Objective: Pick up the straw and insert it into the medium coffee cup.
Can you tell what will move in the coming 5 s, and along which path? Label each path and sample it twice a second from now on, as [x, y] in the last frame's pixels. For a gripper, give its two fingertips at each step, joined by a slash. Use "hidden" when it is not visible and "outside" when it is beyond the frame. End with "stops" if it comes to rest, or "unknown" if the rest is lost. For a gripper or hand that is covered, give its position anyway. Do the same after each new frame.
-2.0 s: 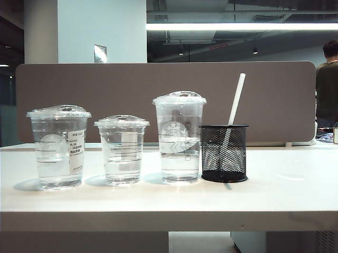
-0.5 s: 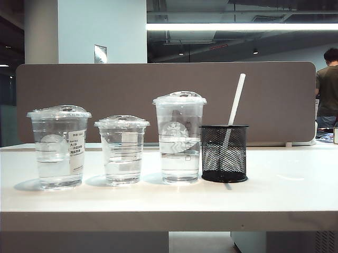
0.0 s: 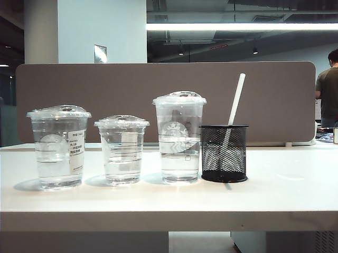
white straw: [231, 124] [231, 124] [231, 124] [231, 124] [231, 124] [231, 124] [231, 124] [231, 124] [231, 116] [231, 85] [216, 31]
robot's right gripper: outside outside outside outside [317, 98]/[318, 98] [290, 128]/[293, 129] [238, 118]/[258, 122] [228, 113]/[245, 115] [228, 112]/[233, 113] [228, 90]/[233, 91] [223, 16]/[227, 17]

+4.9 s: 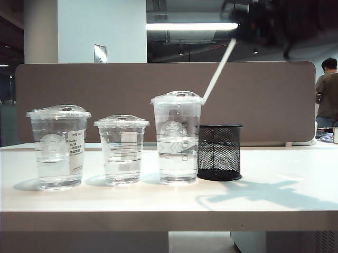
white straw: [229, 50] [172, 9] [96, 36] [81, 63] [72, 91] [65, 115] [63, 122] stops
robot's right gripper: [228, 36]/[232, 37] outside [91, 11]/[96, 14] [90, 19]/[95, 21] [77, 44]/[83, 46] [61, 20]/[94, 32] outside outside outside outside [299, 74]/[301, 75]

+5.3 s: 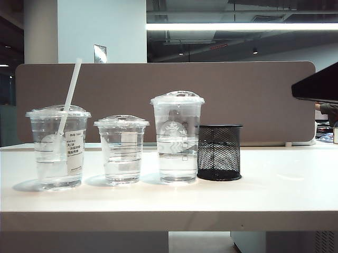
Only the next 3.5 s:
robot's right gripper: [302, 94]/[305, 96] [307, 98]/[312, 100] outside outside stops

